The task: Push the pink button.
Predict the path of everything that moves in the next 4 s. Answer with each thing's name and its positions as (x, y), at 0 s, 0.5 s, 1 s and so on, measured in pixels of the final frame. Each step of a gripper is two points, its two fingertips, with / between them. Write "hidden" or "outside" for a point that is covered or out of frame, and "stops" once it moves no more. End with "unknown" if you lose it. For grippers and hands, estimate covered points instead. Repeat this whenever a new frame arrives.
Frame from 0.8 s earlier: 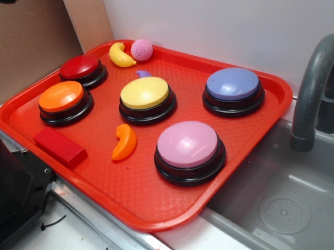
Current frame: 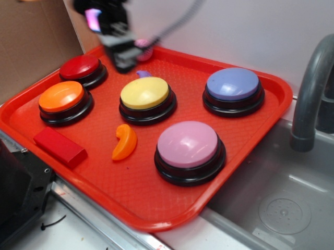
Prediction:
robot's right gripper: (108, 36)/(127, 64) (196, 99)/(198, 139) (178, 125)/(179, 163) (177, 126)/(178, 162) (179, 128)/(181, 161) (167, 106)/(173, 140) (163, 92)/(170, 124) (150, 80)/(157, 110) (147, 75)/(154, 105)

